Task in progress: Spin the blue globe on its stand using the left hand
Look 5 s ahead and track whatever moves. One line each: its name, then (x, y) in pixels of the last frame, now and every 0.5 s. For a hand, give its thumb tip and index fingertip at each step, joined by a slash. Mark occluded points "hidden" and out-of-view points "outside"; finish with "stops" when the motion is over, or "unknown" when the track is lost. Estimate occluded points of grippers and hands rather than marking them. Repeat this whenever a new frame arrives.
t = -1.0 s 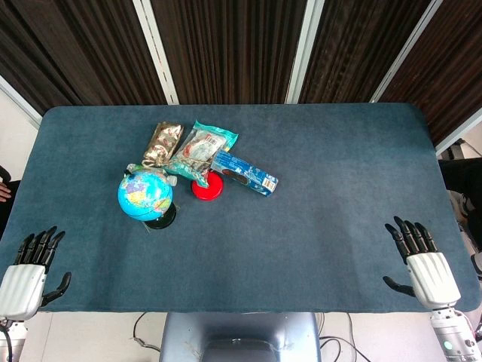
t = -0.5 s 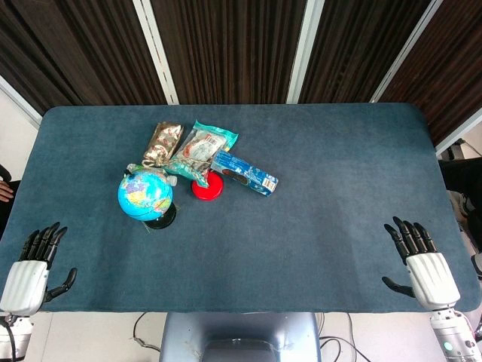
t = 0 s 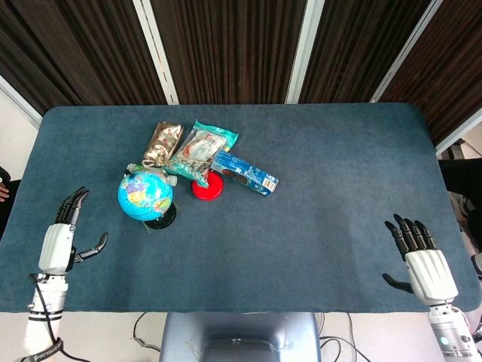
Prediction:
left robot hand: (106, 233)/(88, 191) (133, 218)/(112, 176) (144, 210)/(126, 170) (144, 206)/(126, 169) (140, 206)/(121, 169) (134, 206)/(112, 169) (127, 204)/(105, 168) (123, 200)/(101, 166) (108, 198)/(85, 164) (93, 195)/(65, 162) (128, 205)/(106, 167)

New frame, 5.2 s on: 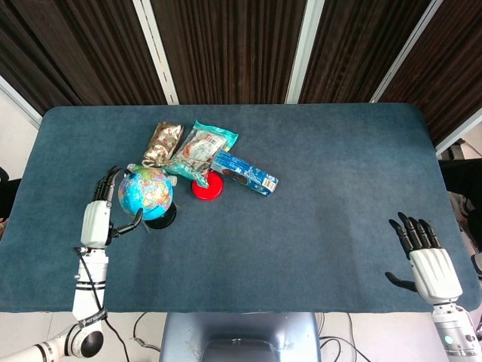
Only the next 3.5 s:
left robot hand: (142, 209)/(122, 169) (144, 206)/(125, 168) (138, 206)/(117, 168) (132, 205)/(110, 168) (128, 203)/(105, 166) (123, 201)/(101, 165) (114, 204)/(91, 168) (91, 247)/(78, 206)

